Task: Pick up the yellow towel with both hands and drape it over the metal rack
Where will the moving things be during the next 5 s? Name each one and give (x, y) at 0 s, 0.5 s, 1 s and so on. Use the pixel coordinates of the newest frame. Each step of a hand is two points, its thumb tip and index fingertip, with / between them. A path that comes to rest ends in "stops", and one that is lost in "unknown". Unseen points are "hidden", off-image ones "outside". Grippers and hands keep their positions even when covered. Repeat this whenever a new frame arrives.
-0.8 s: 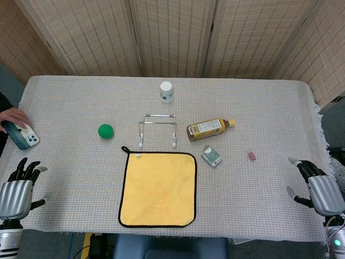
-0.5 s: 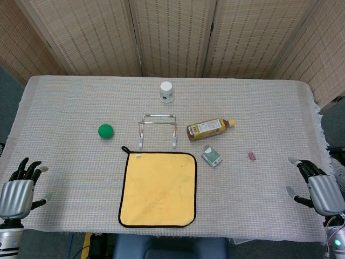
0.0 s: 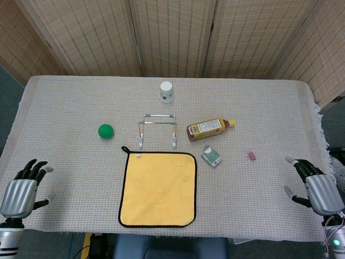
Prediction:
left robot hand: (54, 195)/(53, 169) (80, 205)/(84, 188) (99, 217)/(105, 202) (112, 226)/(120, 212) (117, 226)/(125, 213) (121, 223)/(129, 212) (125, 220)/(129, 213) stops
right robot hand: (285, 187)/(286, 158) (274, 188)/(272, 159) (270, 189)/(267, 161) (268, 190)/(265, 162) (271, 190)/(268, 162) (273, 190)/(271, 162) (274, 191)/(272, 163) (249, 201)/(242, 182) (220, 214)/(209, 200) (199, 222)/(187, 212) (192, 222)/(181, 214)

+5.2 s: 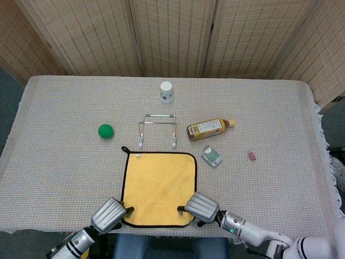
yellow towel with dark backing: (158, 189) (158, 189) (158, 186) (156, 169) (156, 144) (155, 131) (153, 124) (151, 124) (150, 128) (153, 132) (155, 134)
left robot hand: (126, 219)/(128, 216) (125, 219)/(127, 217) (121, 213)/(124, 209) (122, 178)/(125, 170) (123, 138)/(125, 129) (123, 113)/(122, 105) (120, 100)/(118, 93) (121, 97)/(118, 86) (123, 98)/(120, 73) (124, 101)/(117, 68) (111, 111)/(105, 74)
right robot hand: (191, 222)/(181, 214) (189, 219)/(185, 215) (184, 210)/(182, 205) (181, 178)/(180, 170) (183, 140)/(182, 133) (180, 124)/(180, 118) (180, 114)/(179, 108) (182, 110)/(179, 98) (186, 108)/(178, 82) (192, 108)/(183, 77) (205, 115)/(197, 85)

